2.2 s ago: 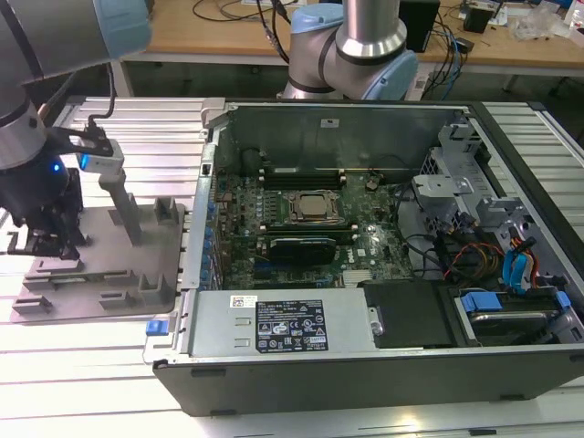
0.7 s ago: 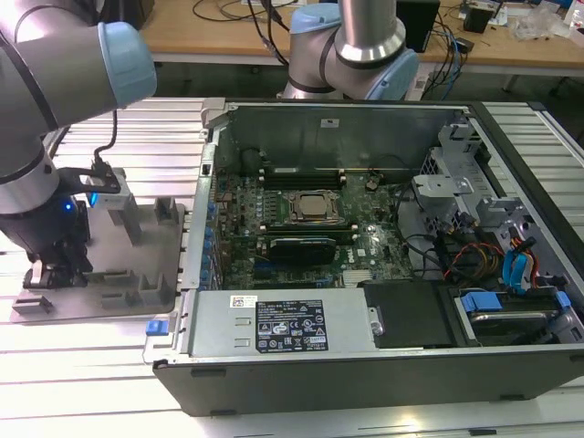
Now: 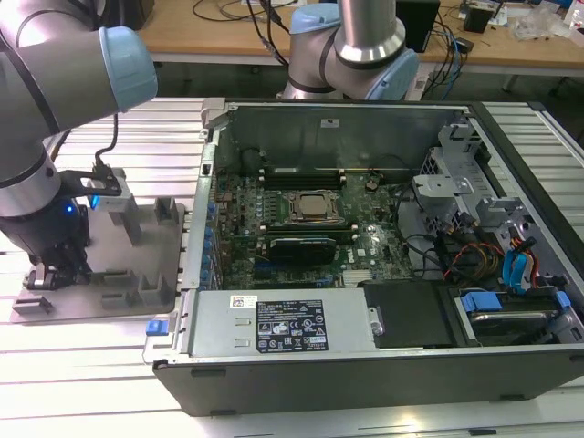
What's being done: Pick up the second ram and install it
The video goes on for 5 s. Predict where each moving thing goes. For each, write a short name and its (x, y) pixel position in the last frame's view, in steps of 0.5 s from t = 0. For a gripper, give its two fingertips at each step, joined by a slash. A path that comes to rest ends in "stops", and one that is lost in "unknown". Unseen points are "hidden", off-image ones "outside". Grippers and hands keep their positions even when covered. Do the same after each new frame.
green RAM stick: (78, 277) (78, 278) (78, 278) (78, 278) (76, 275) (74, 272) (70, 267) (64, 259) (57, 250) (50, 238) (45, 231)
robot gripper: (82, 282)/(86, 274) (82, 281)/(84, 276) (82, 281)/(84, 276) (82, 281)/(84, 276) (80, 278)/(82, 274) (78, 276)/(80, 271) (74, 271)/(76, 266) (68, 263)/(71, 258) (62, 254)/(64, 248) (54, 243)/(57, 237) (48, 235)/(51, 230)

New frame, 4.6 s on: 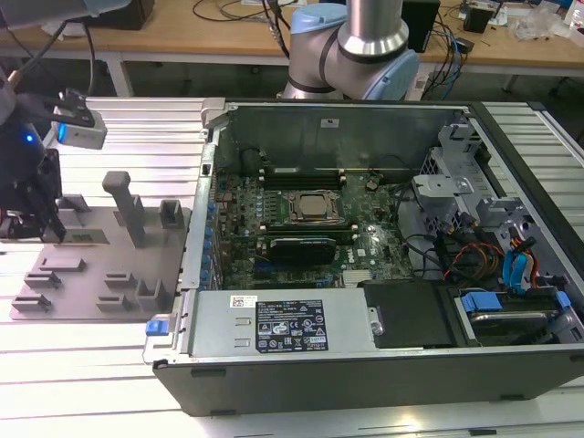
green RAM stick: (48, 236) (44, 229) (40, 223) (36, 218) (33, 214) (27, 207) (20, 198) (12, 185) (4, 172) (2, 160) (0, 147)
robot gripper: (52, 241)/(55, 235) (47, 234)/(50, 229) (43, 229)/(46, 223) (40, 224)/(42, 218) (36, 220)/(39, 214) (31, 213)/(34, 207) (24, 203)/(28, 197) (16, 190)/(20, 184) (8, 177)/(12, 171) outside outside

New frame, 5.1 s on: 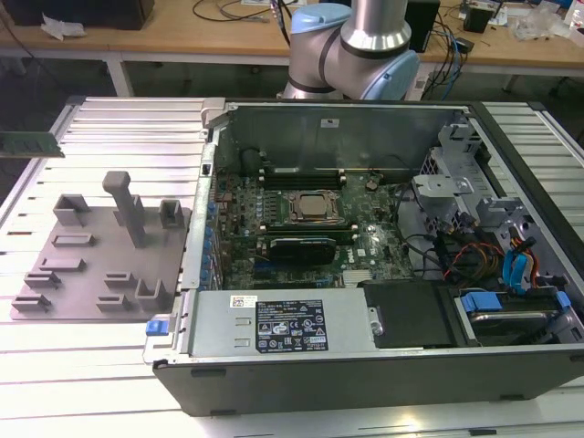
green RAM stick: (0, 144) (22, 144) (45, 143) (67, 142) (89, 142) (121, 141) (149, 141) (171, 141) (210, 141) (245, 140) (269, 139)
robot gripper: outside outside outside outside (99, 147)/(102, 141) (126, 147)/(128, 141) (154, 147)/(156, 140) (175, 146)/(177, 140) (215, 146)/(216, 139) (252, 145)/(253, 139) (276, 144)/(276, 138)

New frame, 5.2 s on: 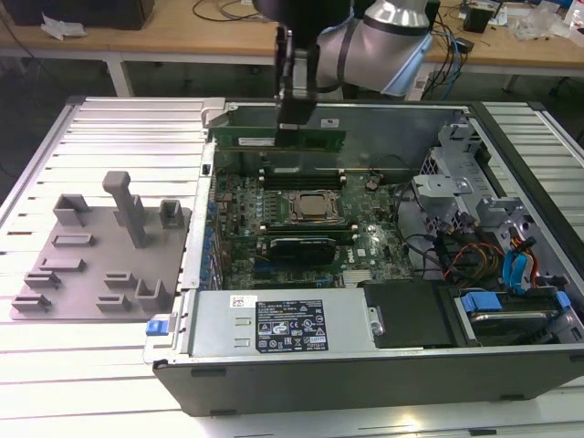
green RAM stick: (278, 139) (303, 138) (329, 137) (356, 135) (352, 135) (347, 136) (345, 138) (343, 144) (341, 151) (339, 159) (339, 160)
robot gripper: (286, 144)/(286, 138) (310, 144)/(310, 137) (337, 142)/(336, 136) (364, 141)/(363, 134) (360, 141)/(359, 134) (355, 141)/(354, 135) (351, 142)/(350, 137) (349, 148)/(348, 143) (348, 155)/(347, 149) (346, 162)/(345, 156) (345, 163)/(344, 157)

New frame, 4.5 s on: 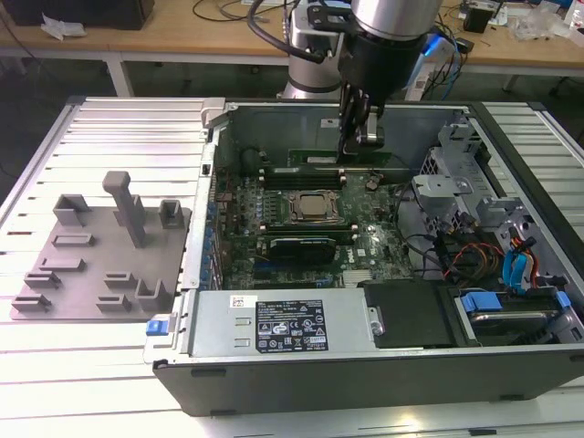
green RAM stick: (339, 159) (339, 160) (339, 161) (338, 162) (338, 163) (337, 167) (336, 172) (335, 176) (334, 181) (333, 183) (333, 185)
robot gripper: (346, 162)/(345, 156) (345, 163)/(344, 157) (345, 164)/(344, 159) (345, 165)/(344, 160) (344, 167)/(343, 161) (343, 170)/(343, 165) (343, 175)/(342, 169) (342, 179)/(341, 174) (341, 183)/(340, 178) (340, 186)/(339, 181) (340, 188)/(339, 183)

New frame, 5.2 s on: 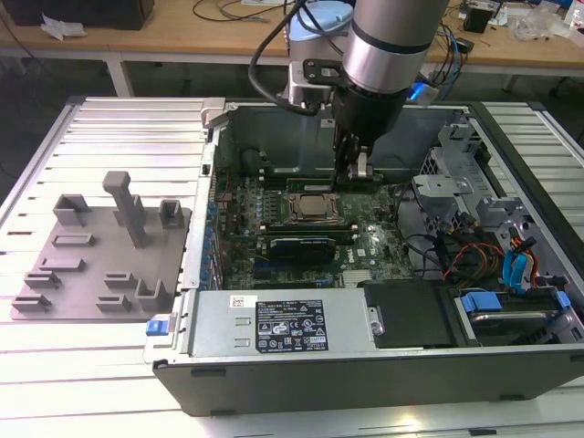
green RAM stick: (333, 186) (332, 190) (332, 193) (331, 196) (330, 199) (325, 204) (319, 209) (317, 212) (315, 215) (313, 218) (312, 220)
robot gripper: (339, 189)/(339, 183) (339, 192)/(338, 187) (338, 196)/(337, 190) (338, 199)/(337, 193) (337, 202)/(336, 196) (331, 206)/(331, 201) (324, 211)/(324, 206) (322, 213)/(322, 209) (319, 216)/(319, 211) (317, 218)/(317, 214) (316, 221)/(316, 217)

